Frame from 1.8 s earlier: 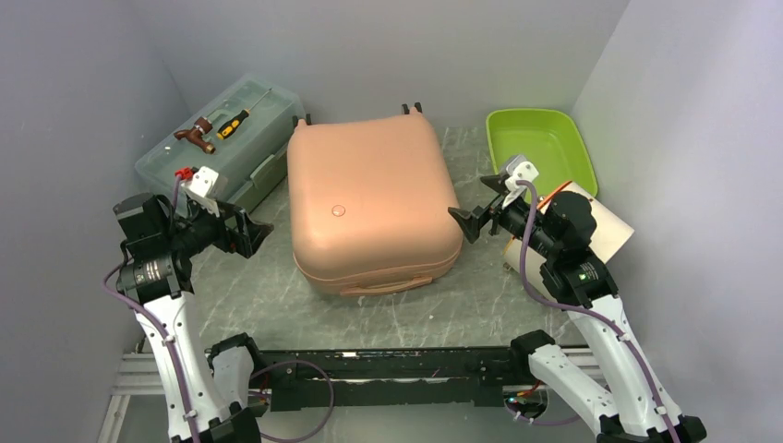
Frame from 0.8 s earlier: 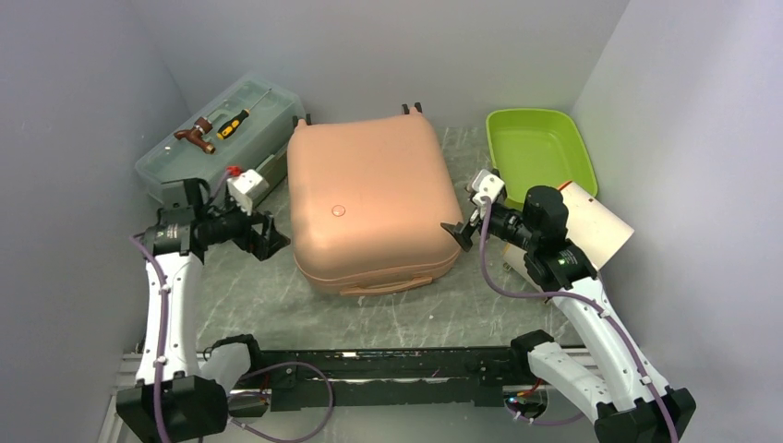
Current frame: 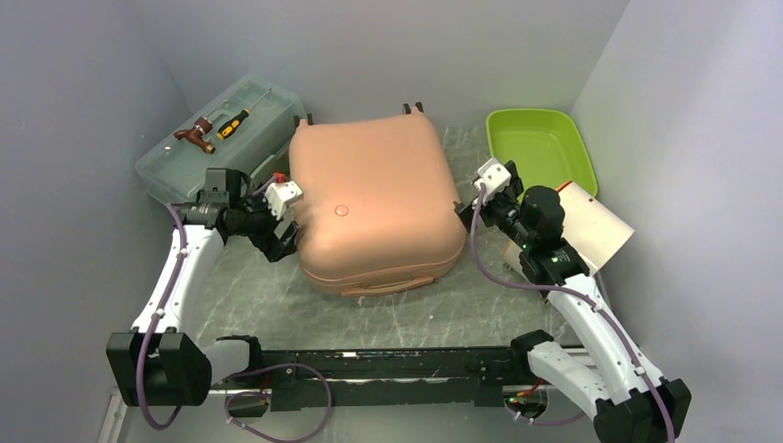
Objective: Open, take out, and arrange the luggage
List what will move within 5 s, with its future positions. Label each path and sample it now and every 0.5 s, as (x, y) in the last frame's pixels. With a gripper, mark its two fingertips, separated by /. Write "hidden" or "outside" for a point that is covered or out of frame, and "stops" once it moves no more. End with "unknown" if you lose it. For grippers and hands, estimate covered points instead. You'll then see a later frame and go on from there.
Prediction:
pink hard-shell suitcase: (377, 203) (380, 203) (380, 203) (380, 203) (381, 203) (389, 202) (402, 201) (403, 201) (405, 201) (403, 203) (399, 208)
left gripper: (298, 248)/(297, 225) (307, 259)/(312, 236) (294, 219)/(302, 188) (292, 187)/(302, 154) (298, 165)/(311, 135) (312, 152)/(327, 122) (338, 148)/(356, 117) (333, 193)/(333, 170) (333, 245)/(328, 226) (315, 243)/(321, 218) (295, 237)/(312, 206)
right gripper: (455, 207)/(473, 184) (456, 194)/(471, 175) (441, 202)/(454, 181) (457, 177)/(458, 147) (469, 157)/(461, 121) (469, 157)/(461, 121) (480, 153)/(474, 117) (485, 119)/(492, 83) (451, 115)/(474, 120) (449, 119)/(473, 125) (450, 126)/(473, 129)

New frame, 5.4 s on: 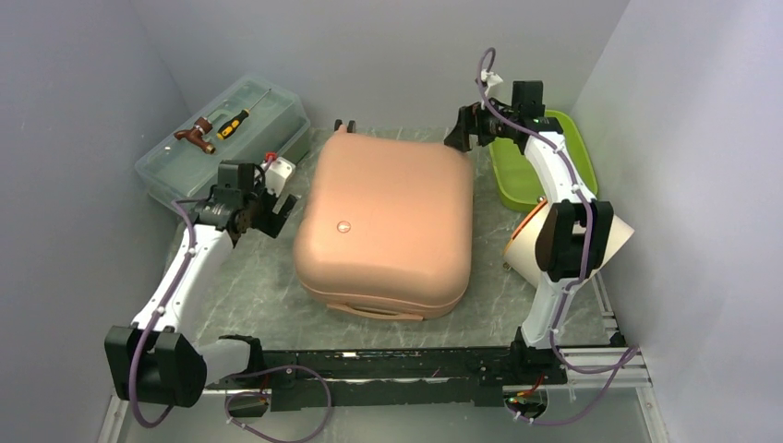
pink hard-shell suitcase: (385, 225) (385, 225) (386, 225) (389, 219) (394, 206) (399, 198) (401, 199) (404, 201) (399, 207) (396, 211) (394, 213)
left gripper: (279, 233)/(296, 198) (301, 236)/(286, 219) (306, 281)/(296, 262) (306, 274)/(310, 245) (303, 249)/(314, 215) (302, 229)/(316, 195) (309, 235)/(322, 202) (315, 241)/(329, 210) (304, 229)/(322, 200) (300, 220)/(319, 189) (298, 214)/(317, 181)
right gripper: (445, 143)/(466, 151) (440, 152)/(462, 160) (440, 152)/(462, 160) (438, 155)/(462, 165) (439, 158)/(463, 168) (444, 154)/(466, 166) (450, 143)/(470, 158) (456, 133)/(474, 150) (455, 146)/(479, 170) (430, 165)/(454, 190) (409, 178)/(431, 204)

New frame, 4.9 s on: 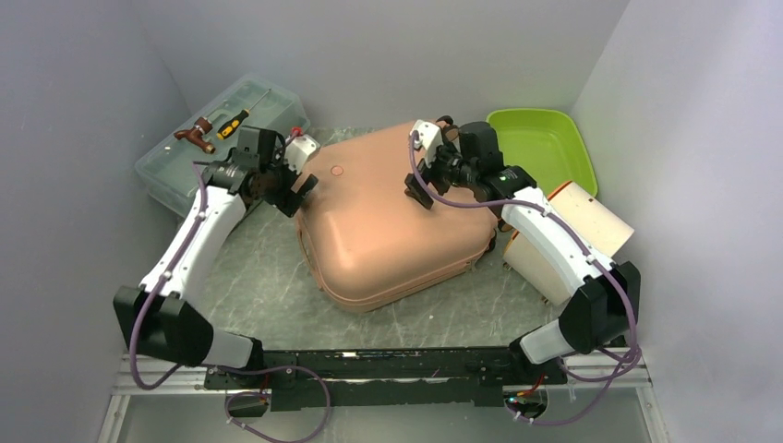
pink hard-shell suitcase: (394, 213) (396, 213) (394, 213) (390, 206) (386, 202) (385, 201) (385, 200) (384, 193) (381, 168) stops
left gripper: (297, 212)/(317, 179) (302, 235)/(321, 205) (295, 210)/(313, 180) (302, 186)/(319, 155) (315, 192)/(330, 158) (317, 241)/(321, 219) (315, 248)/(319, 229) (319, 237)/(325, 217) (321, 215)/(333, 194) (317, 263)/(318, 244) (316, 266)/(315, 247)
right gripper: (406, 182)/(429, 208) (433, 141)/(449, 173) (459, 158)/(478, 189) (459, 162)/(478, 195) (456, 164)/(474, 198) (455, 195)/(478, 223) (458, 233)/(480, 253) (444, 237)/(472, 262) (432, 210)/(463, 238) (434, 223)/(460, 247) (432, 221)/(456, 246)

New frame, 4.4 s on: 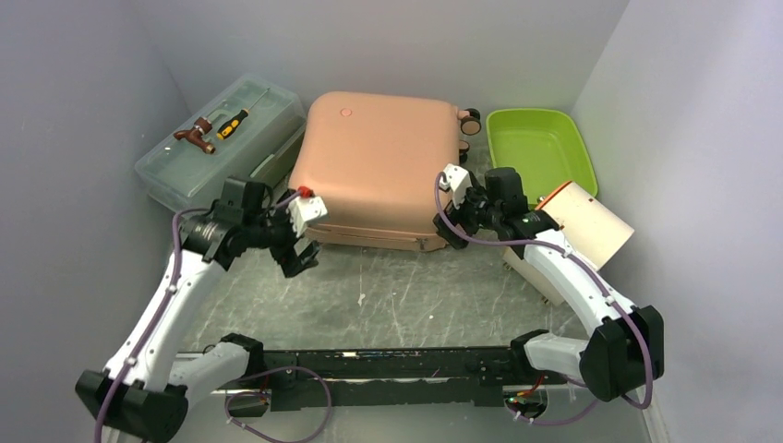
pink hard-shell suitcase: (377, 171) (376, 169) (376, 167) (375, 164) (374, 162) (374, 160) (373, 157) (373, 155) (372, 153) stops
left gripper: (317, 263)/(318, 244) (316, 266)/(315, 247) (315, 269)/(313, 250) (314, 271)/(310, 253) (312, 274)/(307, 256) (311, 277)/(305, 259) (310, 279)/(302, 262) (309, 282)/(299, 265) (308, 285)/(296, 268) (307, 287)/(294, 271) (306, 290)/(291, 274)
right gripper: (434, 223)/(460, 247) (432, 221)/(457, 246) (430, 219)/(454, 244) (428, 218)/(450, 243) (426, 216)/(447, 241) (425, 214)/(444, 240) (423, 212)/(441, 238) (421, 211)/(438, 237) (419, 209)/(434, 235) (417, 207)/(431, 234) (415, 206)/(428, 233)

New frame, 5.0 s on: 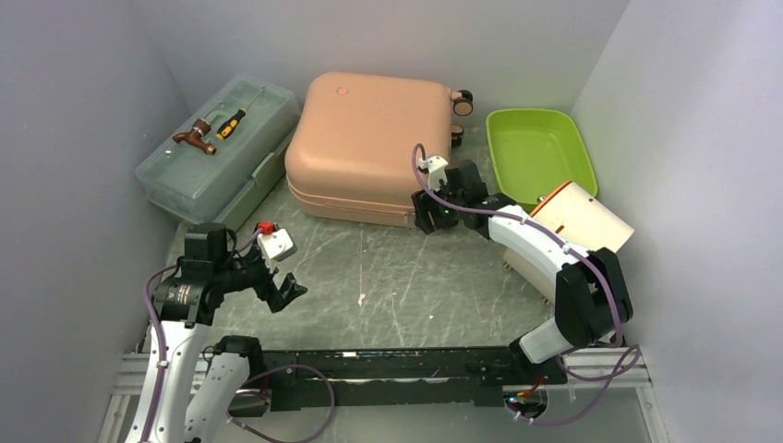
right gripper: (415, 206)/(428, 233) (412, 206)/(426, 232) (409, 207)/(424, 232) (407, 208)/(422, 232) (404, 209)/(420, 231) (401, 209)/(418, 231) (399, 210)/(416, 231) (396, 211)/(414, 231) (394, 212)/(412, 230) stops

